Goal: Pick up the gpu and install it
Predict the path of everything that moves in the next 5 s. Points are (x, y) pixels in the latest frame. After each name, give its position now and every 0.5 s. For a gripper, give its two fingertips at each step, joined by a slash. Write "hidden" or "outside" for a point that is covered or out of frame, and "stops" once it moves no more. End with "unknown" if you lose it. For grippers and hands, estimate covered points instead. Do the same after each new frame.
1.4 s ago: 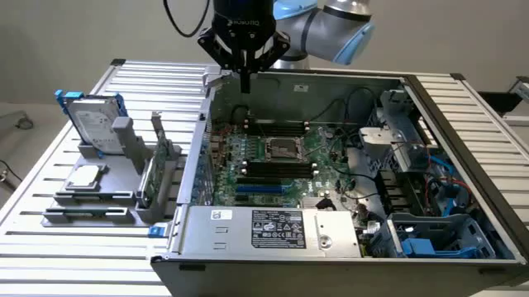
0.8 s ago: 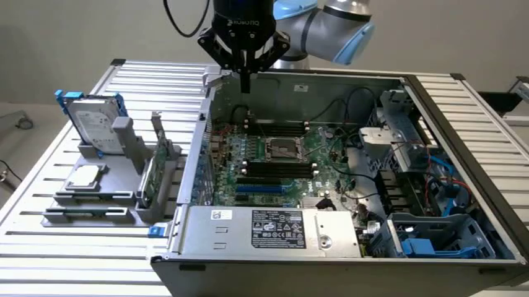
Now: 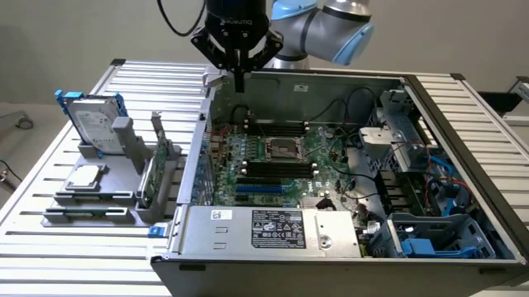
gripper: (239, 88)/(239, 88) (225, 87)/(225, 87) (211, 85)/(211, 85) (197, 83)/(196, 83) (183, 82)/(183, 82) (169, 80)/(169, 80) (156, 79)/(156, 79) (143, 78)/(143, 78) (140, 79)/(140, 79) stops

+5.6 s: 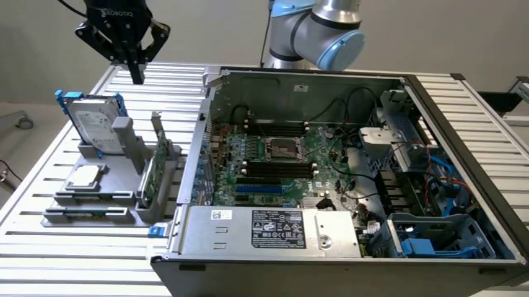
gripper: (139, 81)/(139, 81) (139, 81)/(139, 81) (142, 82)/(135, 81) (148, 81)/(129, 81) (149, 85)/(129, 85) (148, 91)/(128, 91) (146, 99)/(125, 99) (144, 108)/(123, 108) (143, 117)/(122, 117) (144, 123)/(123, 123) (145, 127)/(125, 127)

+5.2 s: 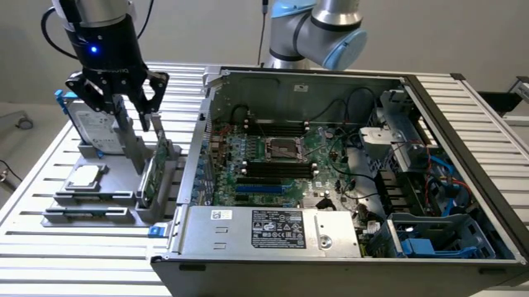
gripper: (146, 129)/(126, 129) (148, 133)/(128, 133) (149, 137)/(129, 136) (150, 141)/(131, 140) (151, 145)/(132, 144) (151, 151)/(132, 150) (152, 157)/(133, 156) (153, 160)/(134, 160) (154, 164)/(136, 164) (156, 166)/(138, 166) (159, 167)/(141, 168)

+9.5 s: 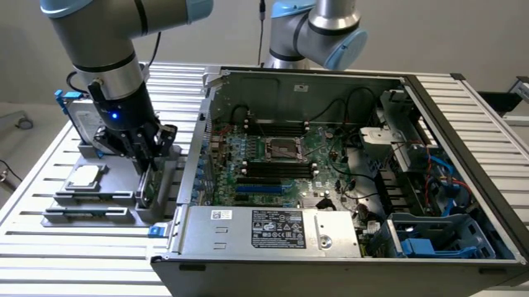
green graphics card: (153, 172) (153, 172) (153, 172) (153, 171) (151, 168) (150, 165) (148, 162) (145, 154) (142, 146) (139, 137) (141, 128)
gripper: (155, 168)/(146, 168) (155, 168)/(146, 168) (155, 168)/(146, 168) (155, 167)/(146, 168) (154, 166)/(145, 166) (153, 161)/(144, 162) (150, 154)/(141, 154) (147, 146)/(137, 146) (143, 137)/(133, 137) (142, 127)/(132, 127) (145, 116)/(134, 116)

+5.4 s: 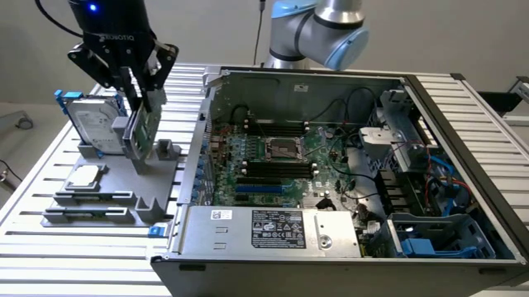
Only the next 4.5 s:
green graphics card: (145, 121) (150, 112) (158, 106) (168, 105) (178, 104) (189, 104) (201, 108) (212, 112) (231, 116) (242, 118)
gripper: (150, 108)/(138, 107) (155, 97)/(143, 97) (160, 88)/(148, 88) (170, 85)/(158, 84) (184, 87)/(172, 87) (198, 90)/(186, 89) (209, 93)/(196, 92) (222, 97)/(210, 97) (239, 101)/(227, 100) (256, 105)/(244, 105)

